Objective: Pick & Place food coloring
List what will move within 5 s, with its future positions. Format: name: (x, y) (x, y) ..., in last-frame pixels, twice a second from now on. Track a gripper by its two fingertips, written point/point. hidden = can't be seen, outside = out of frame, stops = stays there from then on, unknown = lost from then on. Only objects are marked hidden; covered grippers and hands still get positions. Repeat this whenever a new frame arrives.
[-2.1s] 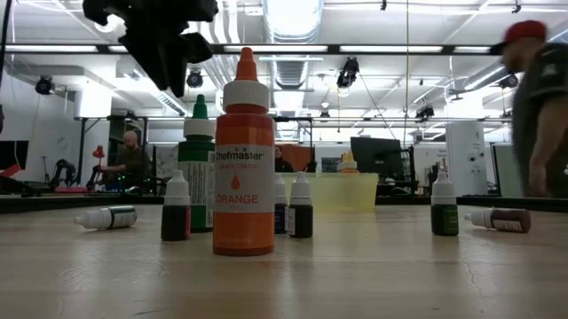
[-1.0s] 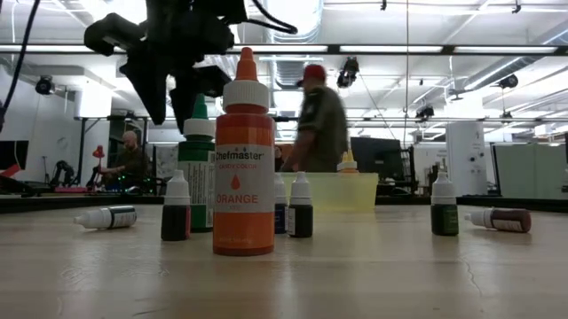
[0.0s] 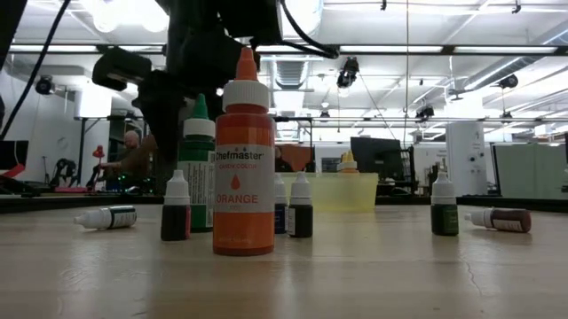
robot's left gripper: (201, 167)/(175, 163) (212, 171)/(186, 168) (208, 182)/(183, 180) (204, 191)/(179, 191) (205, 191)/(181, 190) (200, 194)/(181, 193) (198, 196)/(179, 195) (192, 195)/(184, 195) (202, 175)/(196, 175) (250, 124)/(247, 124) (259, 103)/(259, 103)

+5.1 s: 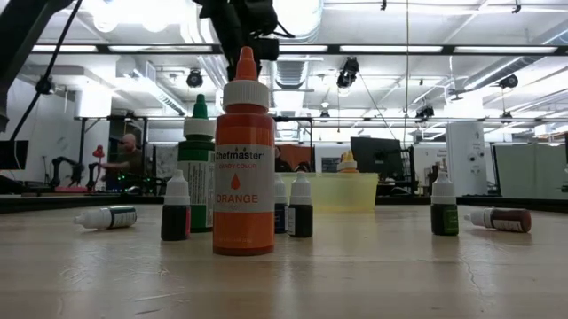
robot's left gripper: (257, 105)/(257, 104) (257, 126)/(257, 126) (261, 153)/(261, 153) (261, 165)/(261, 165) (258, 175)/(258, 175) (261, 178)/(261, 178) (260, 190)/(260, 190) (261, 190)/(261, 190) (262, 183)/(262, 184) (275, 148)/(276, 147) (277, 117)/(279, 116)

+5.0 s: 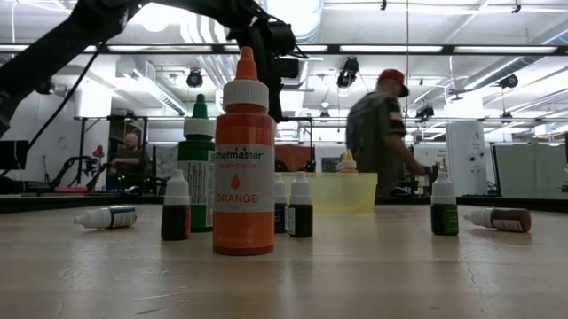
robot's left gripper: (277, 117)/(279, 116) (268, 88)/(269, 85) (238, 43)/(238, 37) (175, 46)/(174, 37) (122, 20)/(121, 6) outside outside outside outside outside outside

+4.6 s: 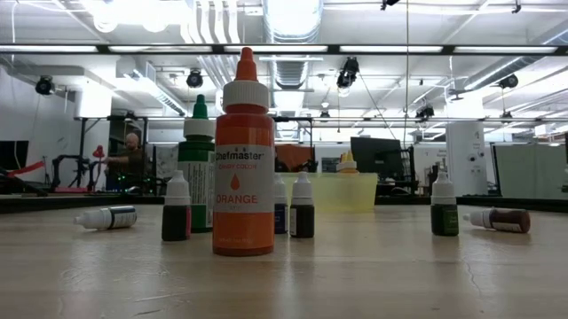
robot's left gripper: outside outside/(1, 181) outside (22, 191)/(27, 189) (38, 188)/(53, 179) (63, 182)/(78, 173) (68, 214)/(81, 208) (79, 236)/(94, 234) (84, 242)/(99, 241) (99, 231)/(116, 231) (93, 227)/(110, 229)

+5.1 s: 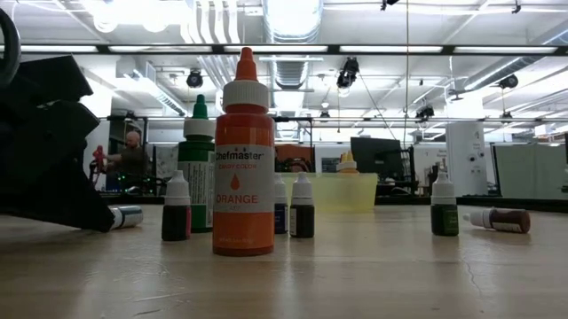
small dark food coloring bottle with white cap: (118, 217) (120, 217) (122, 216) (130, 215) (136, 215) (142, 215) (147, 215) stops
robot's left gripper: (91, 226)/(108, 228) (93, 225)/(111, 227) (97, 223)/(113, 225) (108, 221)/(123, 223) (122, 217)/(136, 218) (127, 214)/(139, 216) (124, 209)/(135, 212) (127, 199)/(137, 200) (125, 199)/(130, 200) (122, 210)/(124, 213) (130, 209)/(129, 212)

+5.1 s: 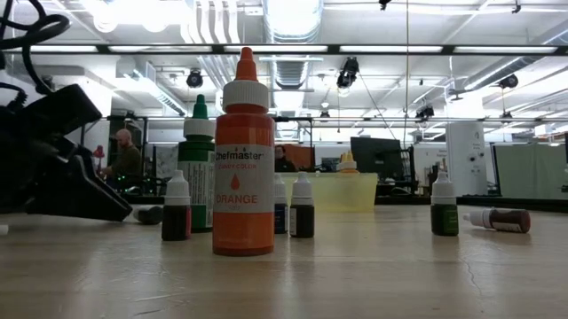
small dark food coloring bottle with white cap: (149, 215) (149, 215) (150, 215) (149, 215) (151, 214) (170, 178) (188, 142) (207, 106) (229, 73) (245, 54) (246, 55)
robot's left gripper: (131, 209)/(130, 213) (137, 213)/(134, 216) (144, 214)/(137, 218) (147, 210)/(139, 212) (150, 216)/(143, 219) (148, 218)/(144, 219) (171, 181)/(169, 180) (201, 103)/(201, 102) (218, 79)/(220, 77) (241, 54)/(242, 51) (240, 56)/(241, 52)
robot's right gripper: outside/(379, 4) outside/(379, 4) outside/(378, 3) outside/(374, 0) outside/(374, 0) outside/(374, 0) outside/(374, 1) outside/(379, 2) outside/(379, 2) outside outside

